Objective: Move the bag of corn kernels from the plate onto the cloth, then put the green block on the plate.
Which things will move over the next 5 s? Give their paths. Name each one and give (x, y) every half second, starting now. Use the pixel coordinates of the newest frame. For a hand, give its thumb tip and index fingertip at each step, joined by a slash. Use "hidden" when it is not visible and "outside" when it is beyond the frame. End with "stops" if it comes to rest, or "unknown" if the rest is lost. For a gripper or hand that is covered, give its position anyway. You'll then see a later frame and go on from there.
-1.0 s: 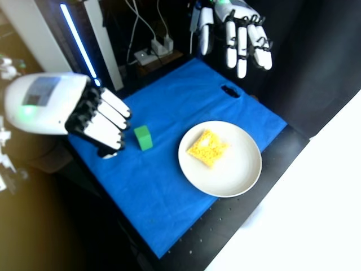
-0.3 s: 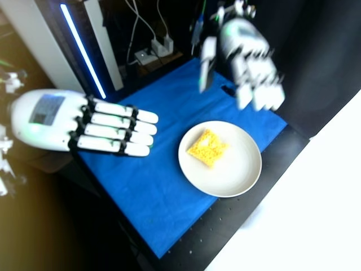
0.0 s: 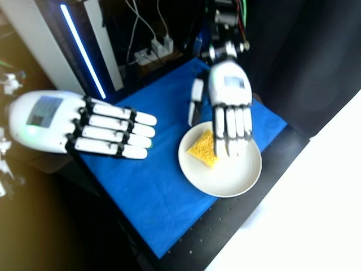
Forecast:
bag of yellow corn kernels: (208, 148) (208, 148) (211, 145) (213, 127) (202, 98) (184, 88) (183, 93) stops
left robot hand: (122, 113)/(155, 121) (123, 112)/(157, 119) (124, 112)/(157, 119) (123, 113)/(157, 121) (122, 115)/(156, 123) (126, 115)/(159, 121) (134, 115)/(167, 115) (138, 122)/(164, 120) (139, 131)/(155, 132) (161, 135)/(178, 138) (189, 136)/(210, 141)
right robot hand: (192, 124)/(219, 156) (194, 133)/(214, 167) (209, 135)/(215, 163) (210, 120)/(216, 139) (199, 93)/(204, 108) (183, 77)/(195, 88) (187, 68)/(223, 76) (192, 65)/(237, 70) (198, 64)/(242, 67) (199, 66)/(238, 71) (198, 68)/(232, 77)

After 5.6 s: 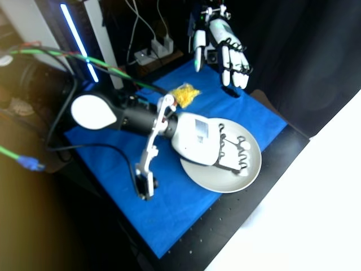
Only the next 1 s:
left robot hand: (222, 138)/(249, 146) (194, 104)/(230, 105) (146, 87)/(184, 90)
right robot hand: (197, 71)/(226, 85) (197, 71)/(226, 83) (198, 62)/(235, 66)

